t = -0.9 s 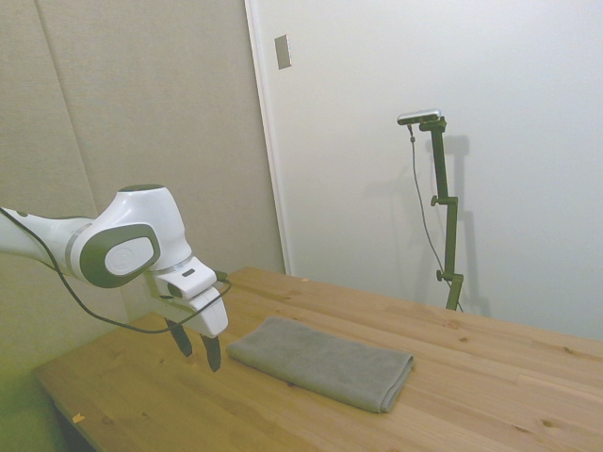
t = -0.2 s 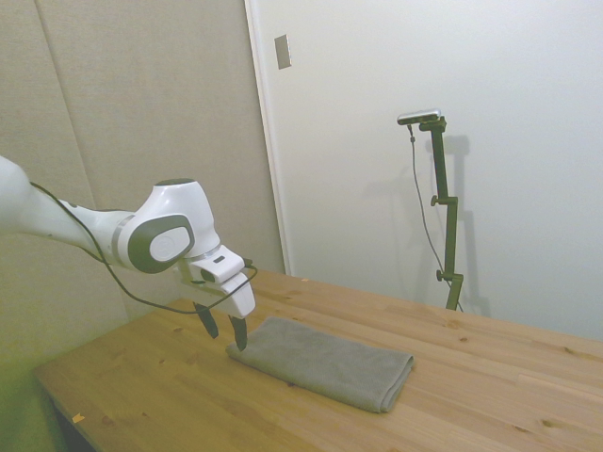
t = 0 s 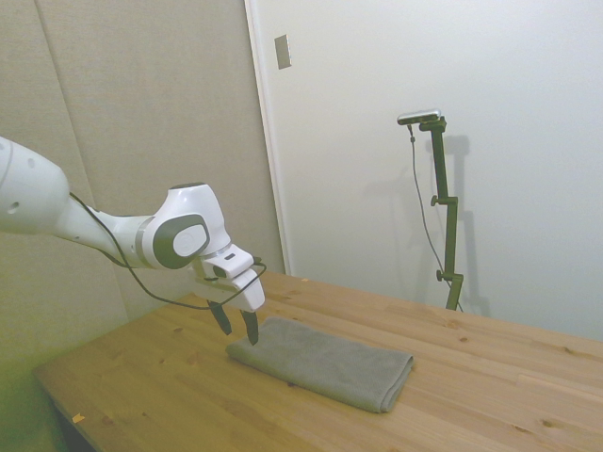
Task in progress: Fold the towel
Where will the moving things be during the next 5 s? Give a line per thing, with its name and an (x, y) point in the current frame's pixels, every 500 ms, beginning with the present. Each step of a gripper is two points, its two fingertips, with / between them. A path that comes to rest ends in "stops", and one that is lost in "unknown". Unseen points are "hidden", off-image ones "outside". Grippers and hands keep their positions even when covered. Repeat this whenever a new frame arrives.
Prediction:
gray towel: (324, 363) (324, 363) (324, 363) (324, 363) (324, 362) (324, 362) (325, 361) (326, 359) (330, 356) (339, 357) (350, 362)
gripper: (256, 339)/(233, 330) (263, 322)/(243, 320) (252, 324)/(235, 328) (260, 335)/(244, 339) (273, 337)/(256, 340) (272, 340)/(256, 342) (271, 342)/(264, 343) (273, 335)/(272, 335) (288, 318)/(288, 318) (315, 316)/(315, 316) (358, 342)/(358, 342)

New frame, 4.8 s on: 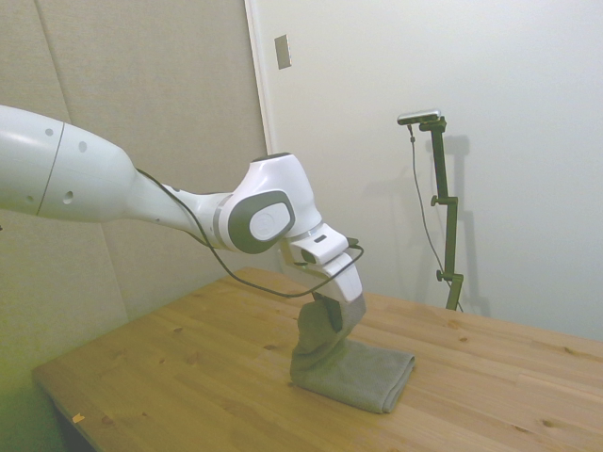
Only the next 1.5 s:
gray towel: (347, 360) (354, 365) (362, 370) (367, 375)
gripper: (338, 329)/(338, 328) (369, 358)/(369, 358) (382, 370)/(376, 364) (389, 349)/(371, 334)

